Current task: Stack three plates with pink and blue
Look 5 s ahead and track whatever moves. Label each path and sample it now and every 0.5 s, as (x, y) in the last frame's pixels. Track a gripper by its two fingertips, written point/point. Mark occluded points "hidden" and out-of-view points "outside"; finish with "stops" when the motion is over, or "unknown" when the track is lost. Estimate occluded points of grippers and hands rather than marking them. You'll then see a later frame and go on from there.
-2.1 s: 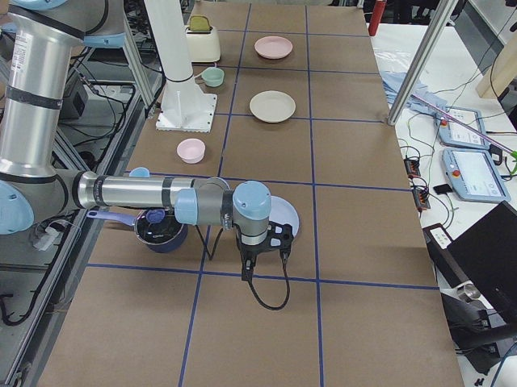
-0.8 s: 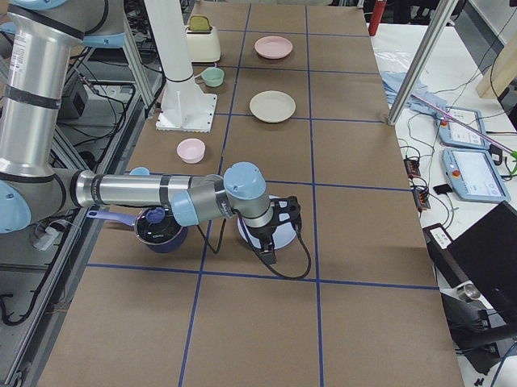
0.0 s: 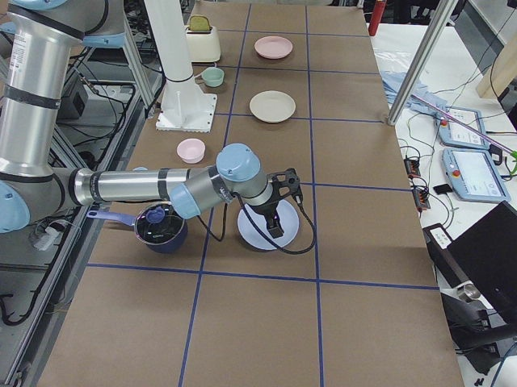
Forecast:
pink plate: (273, 47) (273, 47) (273, 47) (273, 47) (273, 48) (277, 49) (282, 51) (287, 52) (283, 74) (279, 92) (276, 98)
robot's left gripper: outside (303, 15)/(298, 22) (293, 32)/(289, 38) (287, 40)/(283, 47) (285, 45)/(283, 47) (284, 46)/(284, 46) (286, 40)/(286, 40) (294, 41)/(294, 41) (288, 71)/(288, 72) (282, 87)/(282, 87) (278, 89)/(278, 91)

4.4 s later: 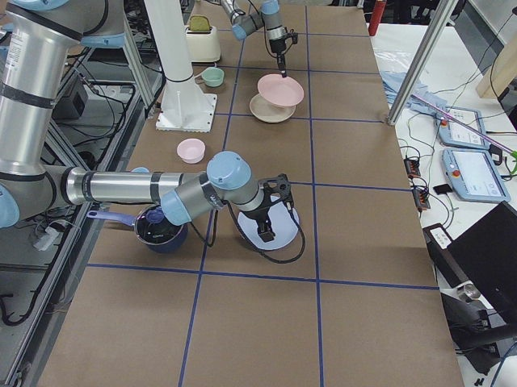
pink plate: (280, 90) (277, 96) (274, 102) stops
blue plate: (269, 223) (269, 223) (269, 223) (269, 223) (269, 223) (269, 223) (270, 216) (272, 210) (274, 203) (279, 167) (286, 126)
robot's left gripper: (283, 85)/(283, 85) (278, 90)/(278, 91) (285, 72)/(280, 76) (298, 25)/(289, 31) (300, 7)/(290, 14) (299, 6)/(289, 13) (299, 6)/(289, 13) (300, 7)/(289, 14) (301, 8)/(290, 14) outside outside
robot's right gripper: (267, 208)/(273, 235) (267, 208)/(273, 234) (267, 209)/(271, 236) (259, 218)/(260, 245) (258, 231)/(258, 256) (264, 237)/(264, 261) (263, 244)/(263, 262) (266, 250)/(266, 252) (272, 232)/(272, 233) (298, 193)/(298, 194) (298, 131)/(298, 132)

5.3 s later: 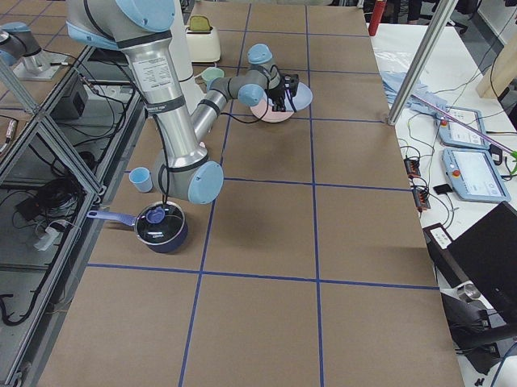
blue plate: (290, 97) (281, 95) (278, 97) (276, 100) (274, 103) stops
robot's right gripper: (284, 112)/(284, 112) (275, 108)/(275, 109) (272, 112)/(272, 113) (276, 103)/(274, 116) (300, 105)/(300, 121) (319, 132)/(325, 150) (304, 190)/(311, 212) (276, 229)/(278, 255) (271, 235)/(273, 262) (268, 237)/(270, 264) (267, 239)/(268, 266)

